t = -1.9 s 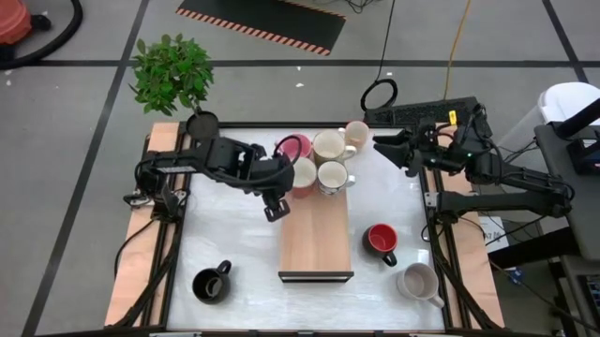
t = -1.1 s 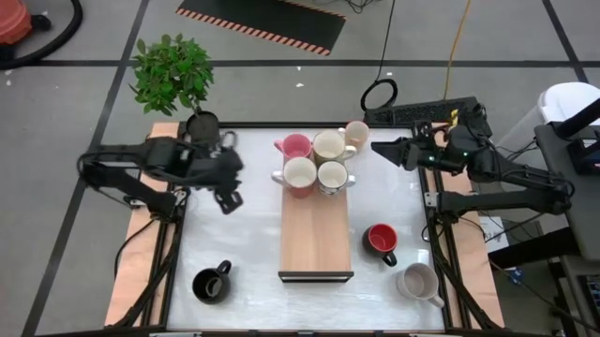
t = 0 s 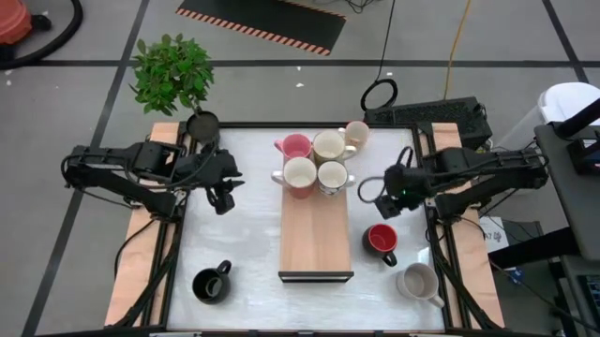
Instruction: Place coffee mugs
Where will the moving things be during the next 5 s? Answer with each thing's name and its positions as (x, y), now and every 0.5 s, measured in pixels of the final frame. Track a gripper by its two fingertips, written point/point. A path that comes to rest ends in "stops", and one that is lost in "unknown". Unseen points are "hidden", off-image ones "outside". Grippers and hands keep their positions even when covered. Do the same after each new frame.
black mug with red interior: (380, 242) (380, 242) (380, 242) (379, 241) (379, 235) (380, 223) (366, 224) (352, 225) (337, 209) (324, 212) (331, 215)
robot's right gripper: (383, 213)/(395, 208) (391, 231)/(403, 224) (391, 254)/(402, 246) (385, 265)/(396, 260) (387, 256)/(390, 255) (390, 242)/(392, 240) (401, 230)/(403, 227) (373, 238)/(374, 235) (358, 222)/(359, 219) (347, 221)/(347, 218) (355, 222)/(356, 218)

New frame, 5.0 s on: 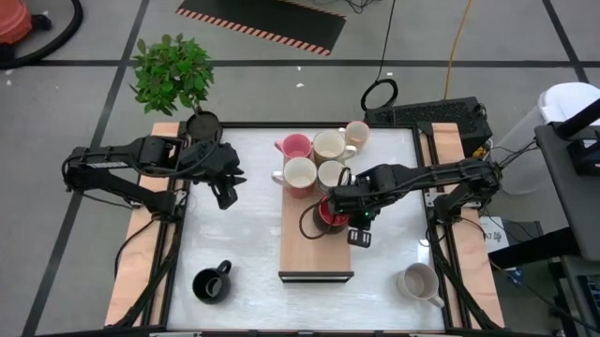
robot's left gripper: (244, 173)/(246, 180) (244, 177)/(246, 184) (244, 177)/(246, 184) (244, 177)/(246, 184) (244, 177)/(246, 184) (244, 177)/(246, 184) (244, 180)/(247, 186) (265, 186)/(268, 190) (290, 210)/(292, 215) (259, 220)/(263, 226) (219, 225)/(224, 230)
robot's right gripper: (355, 222)/(356, 218) (358, 218)/(358, 214) (360, 211)/(360, 207) (359, 207)/(360, 204) (358, 206)/(359, 200) (363, 209)/(364, 199) (379, 196)/(380, 186) (401, 188)/(402, 178) (411, 200)/(412, 191) (403, 214)/(407, 207) (389, 216)/(395, 212)

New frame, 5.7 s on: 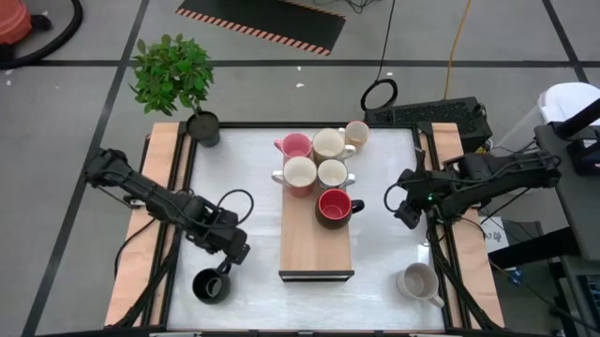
all-black mug: (212, 285) (212, 285) (212, 285) (217, 282) (232, 262) (247, 242) (271, 229) (284, 229) (289, 227) (287, 216) (285, 206)
robot's left gripper: (217, 250)/(235, 259) (213, 253)/(230, 263) (218, 267)/(232, 278) (227, 268)/(230, 271) (244, 246)/(246, 249) (264, 226)/(266, 230) (290, 212)/(291, 217) (298, 213)/(300, 218) (303, 209)/(304, 213) (296, 184)/(304, 206) (265, 161)/(267, 184)
robot's right gripper: (395, 216)/(399, 210) (410, 220)/(413, 214) (411, 218)/(413, 211) (410, 217)/(413, 211) (376, 207)/(377, 201) (334, 217)/(333, 208) (312, 211)/(312, 202) (304, 219)/(302, 208) (305, 217)/(304, 213) (310, 195)/(310, 191) (305, 174)/(305, 171)

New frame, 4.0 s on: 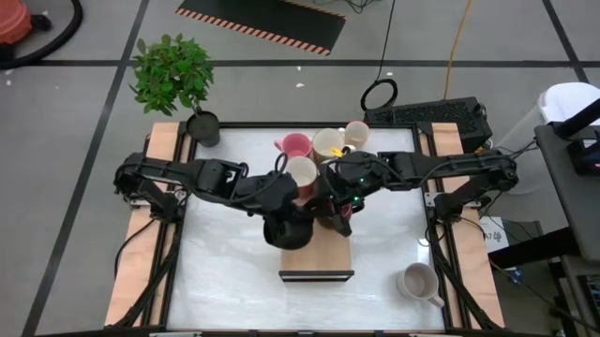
all-black mug: (289, 227) (287, 216) (285, 206) (283, 198) (279, 191) (277, 187) (279, 187) (286, 190) (283, 180) (284, 204) (289, 221)
robot's left gripper: (303, 209)/(304, 213) (296, 184)/(304, 206) (265, 161)/(267, 184) (261, 172)/(261, 189) (258, 185)/(253, 211) (252, 188)/(249, 205) (263, 187)/(260, 201) (270, 198)/(269, 201) (270, 200)/(269, 201) (260, 202)/(260, 203) (269, 239)/(268, 240)
robot's right gripper: (305, 217)/(304, 213) (310, 195)/(310, 191) (305, 174)/(305, 171) (303, 181)/(303, 178) (301, 175)/(301, 172) (300, 172)/(300, 169) (300, 171)/(300, 169) (300, 172)/(300, 169) (317, 188)/(319, 181) (363, 152)/(366, 145) (367, 157)/(370, 149)

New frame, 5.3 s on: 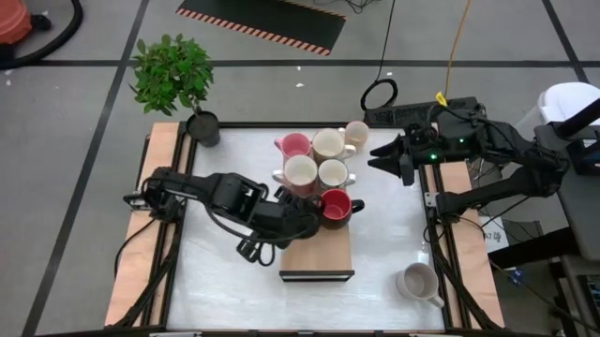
robot's left gripper: (283, 231)/(282, 233) (286, 224)/(286, 225) (287, 223)/(286, 224) (282, 223)/(281, 225) (280, 221)/(278, 225) (283, 212)/(277, 222) (283, 203)/(276, 217) (286, 198)/(280, 213) (285, 188)/(284, 205) (266, 158)/(274, 174) (263, 150)/(272, 165)
robot's right gripper: (368, 163)/(371, 155) (371, 171)/(372, 162) (369, 192)/(371, 186) (372, 196)/(372, 196) (380, 198)/(380, 198) (378, 198)/(378, 198) (368, 208)/(368, 208) (371, 206)/(371, 206) (367, 207)/(367, 207) (373, 205)/(373, 205) (370, 200)/(370, 200)

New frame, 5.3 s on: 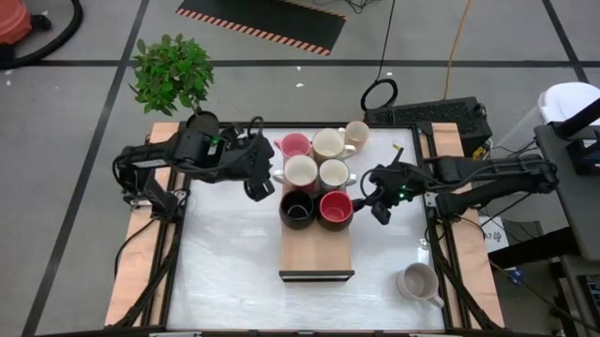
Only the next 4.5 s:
robot's left gripper: (263, 150)/(271, 165) (261, 146)/(268, 162) (252, 125)/(259, 141) (255, 109)/(260, 125) (247, 114)/(256, 126) (249, 129)/(258, 141) (261, 157)/(271, 168) (262, 169)/(273, 179) (262, 172)/(273, 182) (262, 175)/(273, 186)
robot's right gripper: (363, 203)/(363, 203) (366, 200)/(366, 200) (361, 173)/(361, 173) (347, 155)/(347, 155) (345, 148)/(345, 148) (353, 143)/(353, 143) (358, 138)/(359, 134) (356, 136)/(357, 129) (356, 144)/(356, 138) (359, 140)/(359, 139)

